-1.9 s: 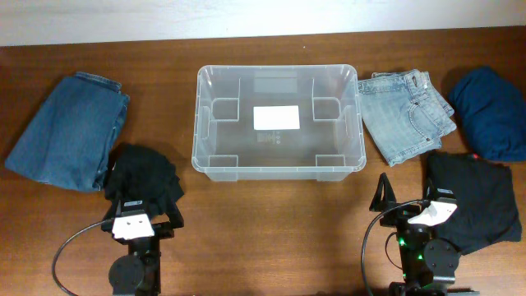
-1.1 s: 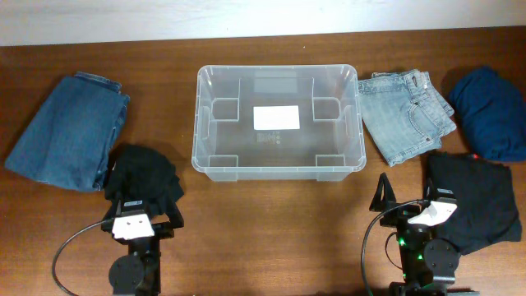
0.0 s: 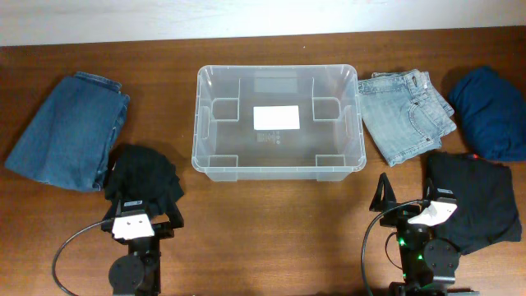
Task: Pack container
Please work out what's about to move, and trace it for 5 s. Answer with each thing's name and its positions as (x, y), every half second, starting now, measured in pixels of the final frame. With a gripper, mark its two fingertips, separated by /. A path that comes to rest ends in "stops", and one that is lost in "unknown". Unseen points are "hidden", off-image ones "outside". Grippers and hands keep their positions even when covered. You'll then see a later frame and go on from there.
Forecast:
robot's right gripper: (384, 175)/(424, 180) (384, 175)/(424, 180) (382, 174)/(418, 180) (403, 145)/(437, 164) (375, 141)/(406, 160) (395, 142)/(413, 174) (396, 144)/(411, 176) (398, 144)/(414, 175) (408, 134)/(422, 165) (401, 123)/(412, 151) (401, 123)/(410, 149)

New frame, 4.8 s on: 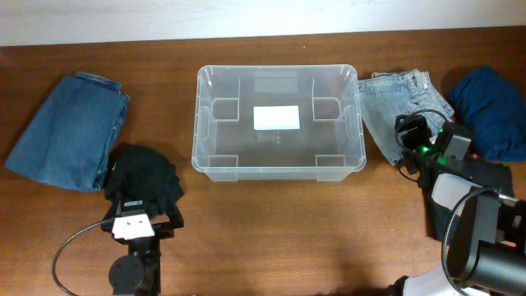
light blue folded jeans: (404, 113) (404, 113) (404, 113) (404, 113) (405, 111) (407, 109) (408, 106) (417, 100) (432, 77) (409, 53) (331, 70)
robot's right gripper: (401, 121)/(411, 150) (401, 127)/(408, 149) (407, 133)/(412, 150) (405, 129)/(412, 150) (405, 134)/(409, 147) (406, 140)/(406, 141) (410, 126)/(410, 127) (419, 108)/(419, 108) (435, 68)/(436, 68) (404, 29)/(404, 29) (315, 76)/(315, 76)

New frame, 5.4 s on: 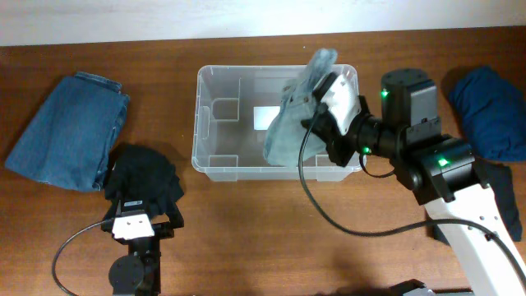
light blue folded jeans: (301, 115) (295, 123) (296, 129) (298, 130) (294, 137) (286, 148) (294, 151) (299, 150) (300, 147) (300, 144) (305, 150)
robot's right gripper: (300, 119)/(300, 119) (299, 132)/(299, 132) (313, 129)/(313, 129) (313, 128)/(313, 128) (304, 143)/(304, 143) (307, 138)/(307, 138) (316, 138)/(316, 138) (316, 146)/(316, 146) (315, 126)/(315, 126) (316, 131)/(316, 131) (323, 139)/(323, 138)

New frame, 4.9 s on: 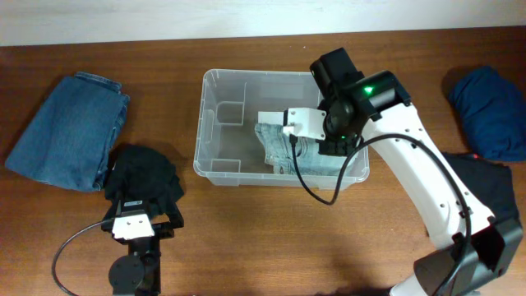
light blue folded jeans: (305, 150) (305, 151) (303, 146) (304, 146) (305, 154) (304, 152) (304, 146) (306, 140) (308, 135) stops
robot's right gripper: (322, 138)/(322, 138) (322, 142)/(322, 142) (319, 130)/(319, 129) (319, 134)/(319, 134) (324, 146)/(324, 145) (320, 145)/(320, 145) (318, 141)/(319, 129) (313, 115)/(324, 86) (324, 100)/(335, 88) (329, 95)/(330, 95) (334, 105)/(334, 105)

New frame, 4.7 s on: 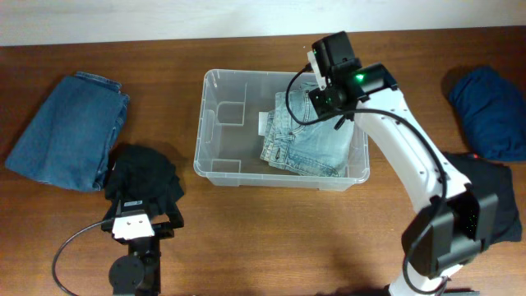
light blue folded jeans: (309, 132) (308, 132) (305, 135) (304, 137) (310, 139) stops
clear plastic bin: (282, 128) (282, 128) (282, 128) (284, 128) (290, 129) stops
robot's right gripper: (331, 100)/(332, 100) (334, 110)/(334, 110) (321, 121)/(321, 121) (331, 132)/(331, 132) (321, 139)/(321, 139) (308, 148)/(308, 148) (319, 173)/(319, 173) (330, 168)/(331, 168) (328, 144)/(328, 144) (325, 141)/(326, 141) (326, 112)/(326, 112)

